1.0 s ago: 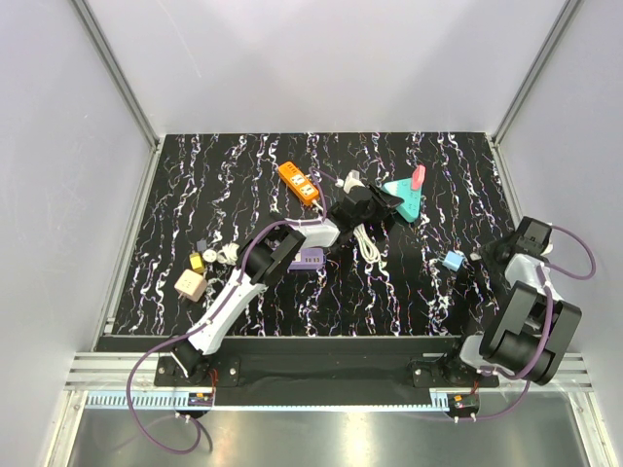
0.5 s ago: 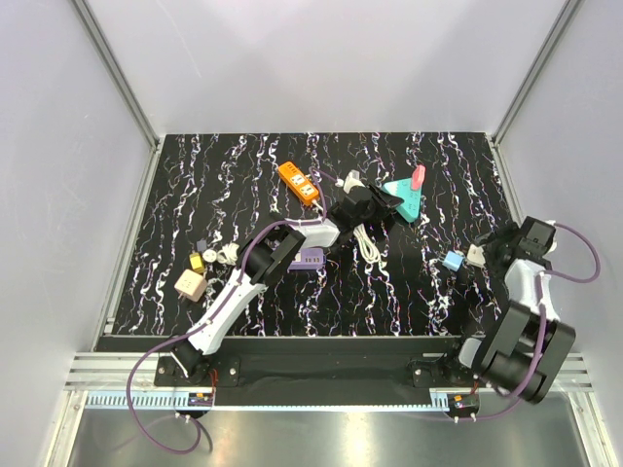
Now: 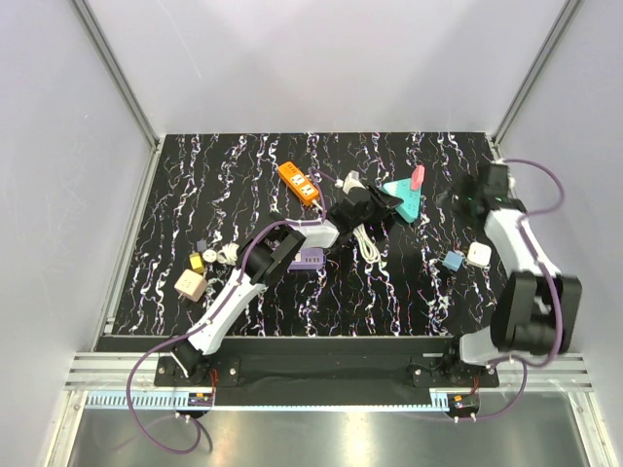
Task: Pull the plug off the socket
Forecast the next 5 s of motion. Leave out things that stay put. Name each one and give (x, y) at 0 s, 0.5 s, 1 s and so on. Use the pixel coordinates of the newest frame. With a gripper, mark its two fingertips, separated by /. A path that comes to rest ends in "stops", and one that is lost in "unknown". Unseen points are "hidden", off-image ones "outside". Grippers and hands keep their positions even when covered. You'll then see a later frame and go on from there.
pink plug: (418, 177) (418, 178) (418, 178) (418, 179) (418, 180) (418, 180) (419, 180) (422, 182) (429, 184) (432, 185) (435, 186)
robot's right gripper: (439, 204)/(463, 224) (416, 181)/(443, 196) (409, 169)/(432, 181) (407, 179)/(425, 188) (410, 182)/(421, 188) (413, 183)/(418, 185) (415, 182)/(420, 185) (419, 185)/(424, 187) (425, 187)/(430, 189) (428, 183)/(433, 185) (430, 183)/(435, 185)

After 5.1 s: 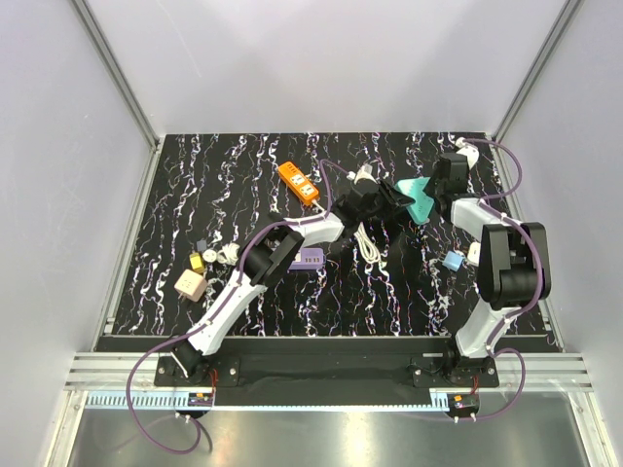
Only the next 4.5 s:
pink plug: (436, 187) (437, 187) (447, 166) (457, 166) (466, 187) (463, 214) (455, 228) (455, 230) hidden (455, 230)
robot's left gripper: (406, 203)/(411, 198) (401, 204)/(406, 199) (394, 203)/(399, 198) (387, 204)/(399, 193) (377, 209)/(395, 198) (379, 184)/(399, 181) (375, 186)/(396, 186) (376, 186)/(397, 187) (326, 207)/(352, 209) (275, 269)/(292, 272)
robot's right gripper: (431, 183)/(436, 185) (432, 181)/(437, 184) (445, 161)/(450, 164) (444, 171)/(449, 174) (469, 189)/(473, 193) (458, 209)/(461, 214) (448, 222)/(458, 238) (453, 222)/(476, 244) (362, 229)/(392, 235) (357, 268)/(376, 276)

